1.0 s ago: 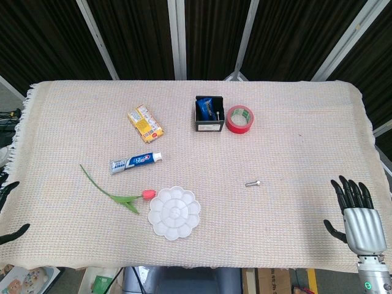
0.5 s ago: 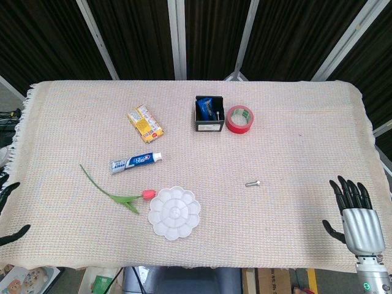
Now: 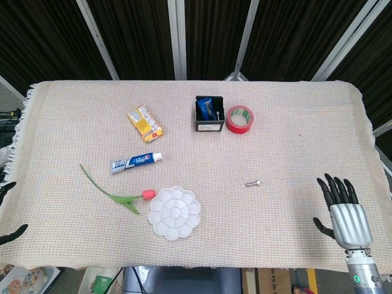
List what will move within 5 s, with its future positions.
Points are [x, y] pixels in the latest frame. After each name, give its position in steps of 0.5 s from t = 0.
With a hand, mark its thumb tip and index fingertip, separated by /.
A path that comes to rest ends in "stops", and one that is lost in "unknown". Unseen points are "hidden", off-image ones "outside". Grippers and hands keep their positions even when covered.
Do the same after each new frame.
right hand: [314, 219]/[318, 179] [285, 200]/[279, 166] [263, 191]/[257, 167] [258, 190]/[252, 170] [255, 190]/[251, 174] [251, 190]/[248, 178] [249, 189]/[247, 180] [249, 188]/[247, 182] stops

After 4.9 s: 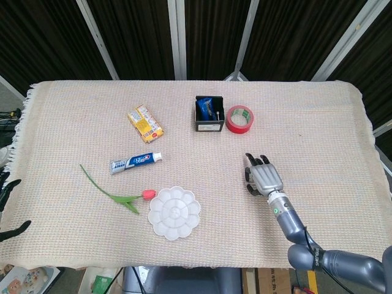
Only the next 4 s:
silver metal bolt: [253, 183] [252, 183] [250, 177] [249, 174] [250, 175] stops
right hand: [248, 185]/[247, 181] [247, 184]/[247, 181] [247, 177]/[247, 174] [247, 175]/[248, 171] [248, 175]/[250, 171] [249, 177]/[250, 173] [252, 179]/[250, 169] [260, 181]/[258, 161] [284, 176]/[287, 144]

